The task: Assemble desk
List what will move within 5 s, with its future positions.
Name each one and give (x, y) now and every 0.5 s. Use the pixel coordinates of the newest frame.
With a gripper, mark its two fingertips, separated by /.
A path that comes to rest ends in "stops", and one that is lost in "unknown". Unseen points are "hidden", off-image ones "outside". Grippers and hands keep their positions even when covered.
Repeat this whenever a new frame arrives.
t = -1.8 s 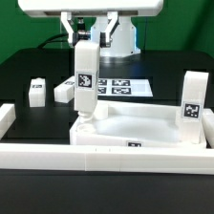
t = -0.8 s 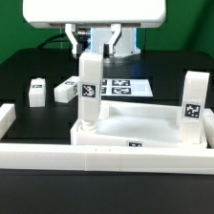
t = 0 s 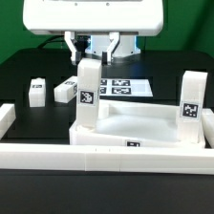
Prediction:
white tagged desk leg: (88, 98) (85, 99) (82, 100) stops
white tagged desk leg: (192, 109) (186, 103) stops
white desk top: (138, 126) (132, 124) stops
gripper: (81, 63)/(100, 64) (79, 64)/(98, 65) (67, 59)/(111, 61) (58, 44)/(104, 44) (61, 54)/(105, 53) (64, 56)/(107, 52) (57, 62)/(102, 63) (57, 64)/(102, 64) (55, 71)/(99, 72) (66, 72)/(90, 72) (69, 72)/(88, 72)

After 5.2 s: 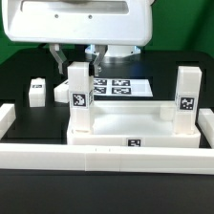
white tagged desk leg: (81, 100) (86, 100) (94, 102) (97, 103) (101, 104) stops
white tagged desk leg: (187, 102) (192, 101) (198, 98) (197, 98) (197, 98) (197, 98) (197, 98) (197, 98) (197, 98) (197, 98) (196, 96)
white desk top: (133, 124) (136, 123) (141, 123) (140, 123) stops
gripper: (70, 72)/(89, 73) (75, 72)/(90, 74) (85, 72)/(93, 76) (87, 72)/(96, 78) (80, 72)/(106, 78) (77, 75)/(116, 77) (80, 80)/(124, 79) (76, 82)/(120, 79) (88, 81)/(108, 80) (88, 81)/(108, 80) (89, 81)/(108, 82)

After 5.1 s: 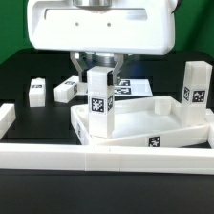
white tagged desk leg: (101, 104) (107, 105) (113, 106) (115, 106) (115, 106) (115, 106) (115, 106) (116, 106) (118, 106) (123, 106) (134, 107)
white tagged desk leg: (196, 95) (191, 90) (185, 86) (185, 86) (185, 86) (185, 86) (185, 86) (185, 86) (186, 85) (187, 84) (188, 83)
white desk top: (138, 122) (134, 121) (131, 120) (131, 119) (131, 119) (131, 119) (131, 119) (131, 119) (132, 119) (134, 119) (136, 119)
gripper: (89, 80)/(108, 82) (96, 81)/(109, 84) (103, 81)/(113, 85) (100, 81)/(131, 86) (97, 83)/(139, 85) (95, 86)/(139, 83) (93, 87)/(134, 83) (104, 86)/(123, 84) (106, 86)/(126, 85) (112, 85)/(129, 87) (127, 84)/(138, 88)

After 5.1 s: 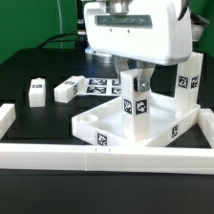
gripper: (127, 84)/(138, 88) (120, 83)/(149, 89) (117, 85)/(160, 87) (115, 87)/(160, 85) (114, 88)/(155, 84) (125, 87)/(144, 85) (128, 86)/(148, 86) (127, 85)/(144, 87) (131, 85)/(145, 88) (129, 84)/(145, 88) (123, 69)/(161, 72)

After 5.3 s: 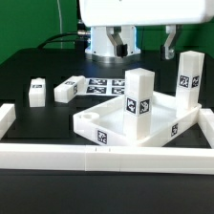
white tagged desk leg: (138, 106) (138, 106) (138, 106) (138, 106) (138, 106) (138, 106) (138, 106) (140, 106) (149, 105) (153, 104) (161, 101)
white tagged desk leg: (189, 82) (189, 82) (189, 82) (189, 82) (189, 82) (189, 82) (189, 82) (189, 82) (187, 80) (186, 78) (177, 75)
gripper: (123, 54)/(161, 56) (122, 54)/(159, 55) (108, 79)/(141, 83) (107, 84)/(140, 88) (92, 91)/(122, 96) (92, 99)/(121, 105) (91, 109)/(119, 116) (101, 111)/(109, 113) (103, 112)/(106, 113) stops

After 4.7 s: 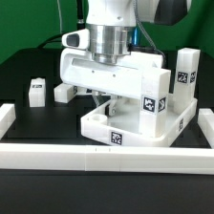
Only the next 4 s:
white tagged desk leg: (154, 104) (165, 99) (176, 94) (179, 88) (179, 83) (178, 80) (176, 76) (165, 74) (170, 78)
white tagged desk leg: (186, 78) (172, 73) (157, 69) hidden hidden hidden (100, 69) (86, 70) (87, 75)
white desk top: (141, 117) (140, 114) (139, 111) (135, 107) (132, 106) (129, 106) (125, 106) (122, 108) (131, 116)
gripper: (103, 112)/(106, 113) (102, 112)/(105, 112) (96, 112)/(99, 112) (95, 111)/(99, 111) (108, 115)/(111, 115) (108, 115)/(110, 115) (121, 118)/(122, 117) (120, 118)/(121, 118) (141, 131)/(141, 130)

